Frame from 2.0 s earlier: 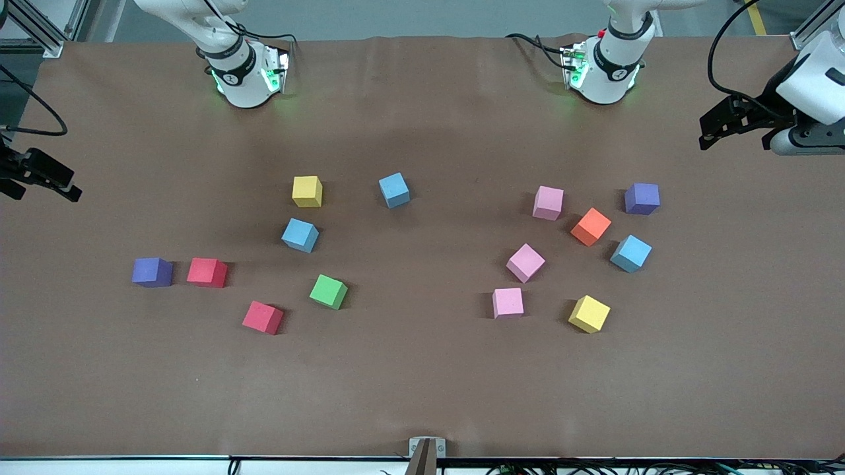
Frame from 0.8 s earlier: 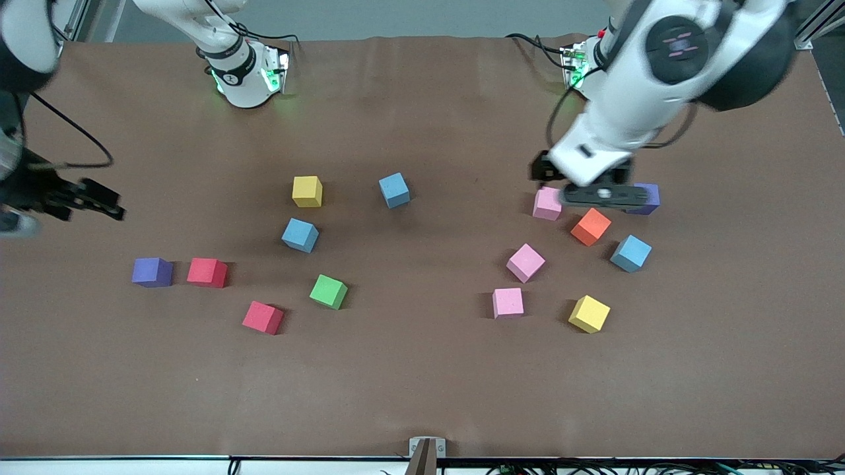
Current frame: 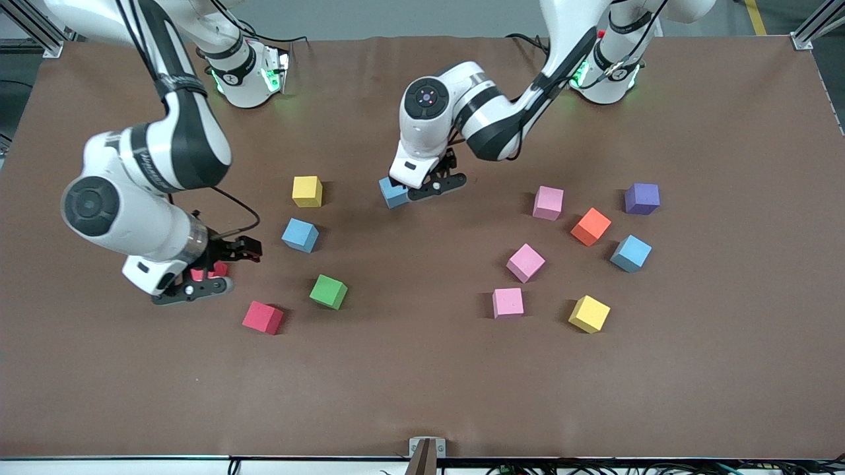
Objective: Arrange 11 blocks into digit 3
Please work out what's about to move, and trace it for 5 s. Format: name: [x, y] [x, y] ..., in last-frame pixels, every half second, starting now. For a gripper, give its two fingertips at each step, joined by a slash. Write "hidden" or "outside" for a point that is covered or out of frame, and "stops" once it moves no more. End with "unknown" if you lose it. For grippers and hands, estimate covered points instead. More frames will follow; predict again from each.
light blue block: [393, 190] [393, 190] [394, 190] [403, 185] [414, 174] [417, 167] stops
green block: [329, 292] [329, 292] [329, 292] [329, 292] [329, 292] [328, 292] [325, 293] [312, 295] [302, 282] [300, 249] [321, 223]
robot's left gripper: [404, 185]/[439, 174] [385, 192]/[414, 177] [381, 193]/[409, 178] [390, 191]/[409, 187] [406, 171]/[425, 172] [406, 168]/[425, 169] [406, 169]/[426, 169] [395, 171]/[428, 171] [416, 203]/[453, 199] [465, 276]/[502, 268] [478, 306]/[515, 301]
robot's right gripper: [215, 267]/[257, 258] [269, 277]/[307, 279] [300, 286]/[336, 294] [306, 288]/[341, 297] [313, 288]/[342, 295] [316, 292]/[336, 297] [315, 292]/[336, 296] [294, 292]/[315, 299] [290, 280]/[308, 292] [286, 243]/[302, 261] [319, 217]/[327, 237]

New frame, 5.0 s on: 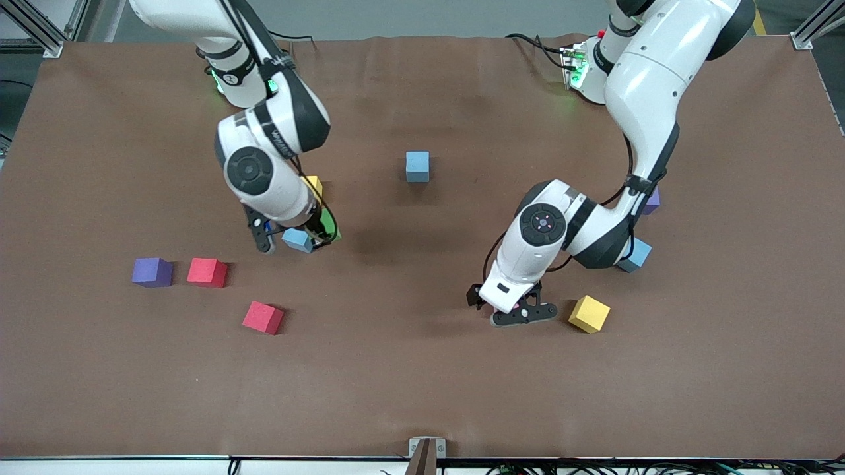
green block: [321, 223] [348, 205] [372, 185] [380, 176] [383, 181] [387, 173] [389, 170] stops
pink block: hidden [508, 303] hidden hidden hidden [488, 239] [476, 219] [464, 195] [460, 183] [454, 178] [448, 172]
robot's left gripper: [478, 306]/[515, 301] [492, 315]/[528, 312] [492, 312]/[525, 311] [494, 311]/[516, 311] [494, 302]/[514, 297] [489, 264]/[506, 253] [479, 227]/[490, 211] [467, 204]/[471, 186] [465, 188]/[465, 171] [461, 185]/[460, 168] [453, 179]/[452, 163]
robot's right gripper: [319, 217]/[327, 237] [347, 196]/[350, 214] [372, 176]/[375, 195] [379, 167]/[382, 185] [384, 172]/[384, 189] [389, 164]/[390, 181] [389, 162]/[390, 179] [391, 161]/[391, 178] stops

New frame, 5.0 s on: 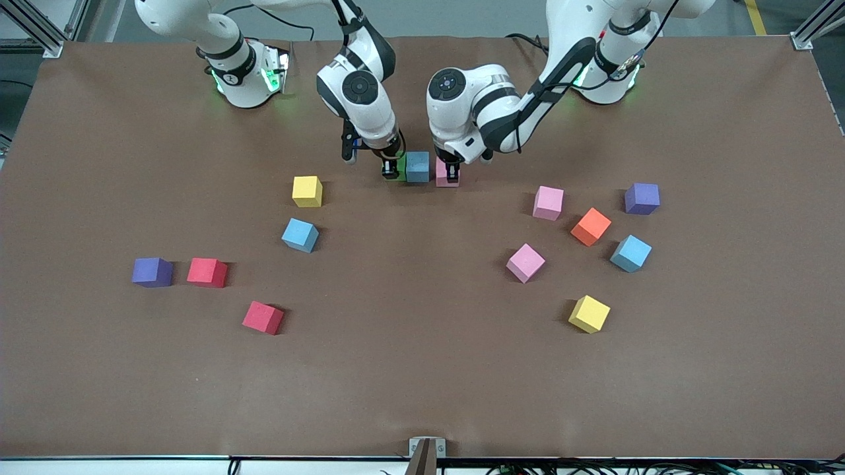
robot's left gripper: [453, 179]/[452, 163] [447, 176]/[447, 160] [445, 175]/[445, 159] [444, 174]/[444, 158] [442, 177]/[442, 148] [440, 166]/[442, 136] [455, 178]/[456, 145] [503, 230]/[519, 193] [587, 257]/[625, 227] [697, 221]/[754, 209] [727, 176]/[787, 174]
robot's right gripper: [395, 156]/[395, 174] [396, 148]/[396, 178] [387, 149]/[386, 180] [352, 172]/[355, 207] [299, 216]/[313, 248] [271, 246]/[288, 276] [264, 249]/[290, 272] [270, 253]/[299, 271] [250, 266]/[283, 278] [280, 236]/[313, 244] [279, 232]/[312, 240]

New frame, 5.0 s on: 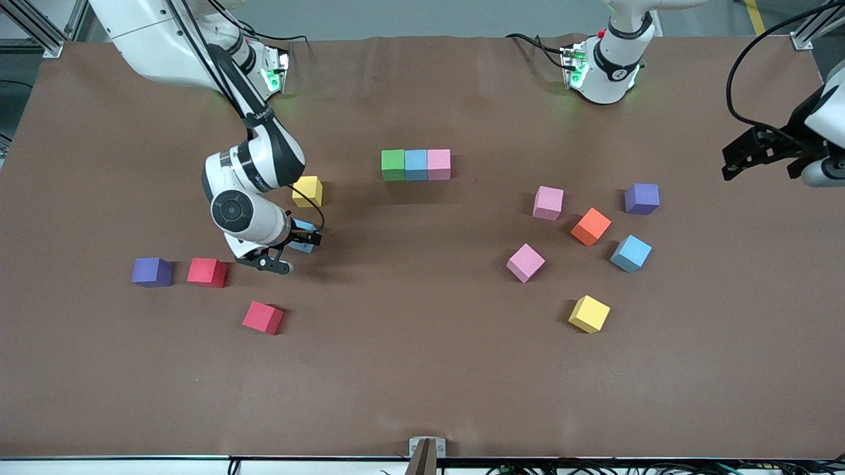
light blue block: [300, 235] [300, 235] [300, 235] [301, 236] [315, 246] [359, 231] [383, 217] [389, 204] [393, 198] stops
robot's right gripper: [279, 232]/[312, 240] [280, 229]/[312, 237] [285, 230]/[312, 236] [289, 231]/[310, 236] [301, 241]/[322, 245] [355, 226]/[377, 225] [368, 213]/[389, 210] [377, 201]/[398, 198] [380, 195]/[400, 193] stops

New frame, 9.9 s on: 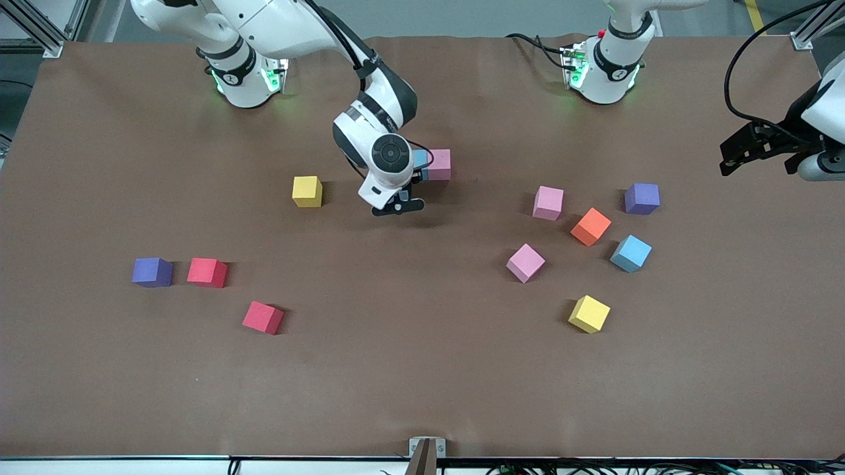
robot's left gripper: [724, 171]/[784, 170] [724, 172]/[784, 170] [724, 172]/[784, 170] [724, 171]/[784, 170] [724, 172]/[784, 170] [727, 177]/[787, 175] [727, 180]/[788, 179] [728, 182]/[788, 180] [727, 186]/[788, 184] [725, 189]/[786, 187] [719, 201]/[778, 200]
robot's right gripper: [384, 185]/[404, 182] [384, 185]/[404, 182] [383, 184]/[403, 181] [376, 186]/[408, 183] [375, 192]/[411, 190] [291, 252]/[329, 263] [245, 296]/[280, 308] [226, 315]/[261, 324] [232, 317]/[267, 325] [239, 317]/[273, 324] [250, 320]/[273, 325]

